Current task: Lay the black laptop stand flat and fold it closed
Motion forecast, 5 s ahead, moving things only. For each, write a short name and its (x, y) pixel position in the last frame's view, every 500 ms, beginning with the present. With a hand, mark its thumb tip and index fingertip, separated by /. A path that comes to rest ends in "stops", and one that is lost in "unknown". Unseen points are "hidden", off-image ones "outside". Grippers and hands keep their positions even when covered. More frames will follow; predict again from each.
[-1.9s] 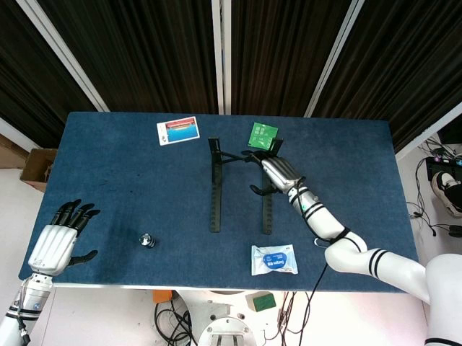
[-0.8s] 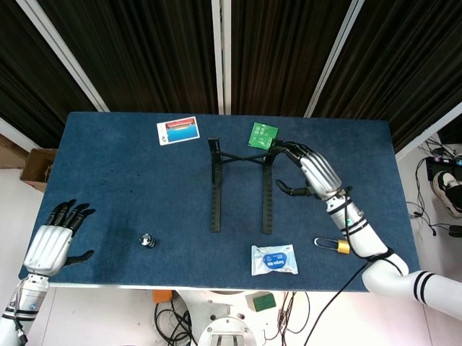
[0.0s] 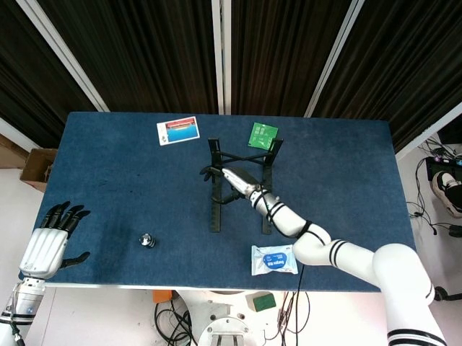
black laptop stand: (243, 178) (237, 172) (237, 172) (235, 167) (235, 165) (235, 165) (235, 165) (227, 181) (227, 185) (227, 185) (223, 198)
left robot hand: (89, 253)/(90, 211) (88, 253)/(89, 211) (85, 254)/(84, 213) (81, 255)/(79, 213) (84, 254)/(83, 213) (89, 254)/(90, 212) (84, 255)/(84, 213) (85, 255)/(85, 213) (84, 256)/(83, 214) (81, 257)/(80, 215) (85, 254)/(85, 212)
right robot hand: (212, 197)/(201, 173) (201, 180)/(198, 149) (198, 190)/(190, 156) (201, 164)/(200, 131) (212, 183)/(202, 144) (282, 175)/(290, 118) (271, 163)/(276, 116) (255, 203)/(247, 158) (257, 201)/(245, 165) (244, 194)/(231, 164) (233, 201)/(220, 177)

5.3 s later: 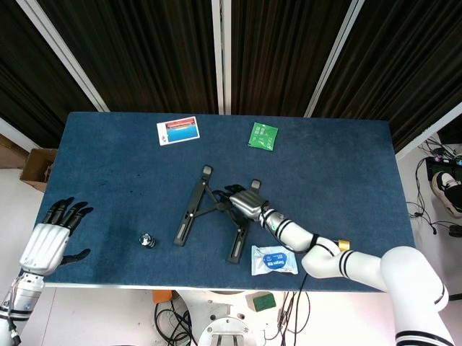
left robot hand: (90, 250)/(92, 208) (144, 228)/(162, 191) (180, 207)/(204, 172) (187, 203)/(209, 169) (188, 203)/(209, 167) (196, 206)/(216, 172) (201, 207)/(219, 171) (184, 201)/(199, 159) (166, 197)/(178, 154) (157, 196)/(167, 152) (147, 194)/(155, 149)
right robot hand: (228, 213)/(214, 192) (249, 226)/(225, 197) (263, 233)/(250, 211) (259, 230)/(246, 212) (253, 227)/(242, 212) (244, 224)/(232, 208) (239, 223)/(226, 206) (234, 223)/(216, 206) (225, 223)/(203, 206) (223, 220)/(201, 202) (224, 214)/(203, 194)

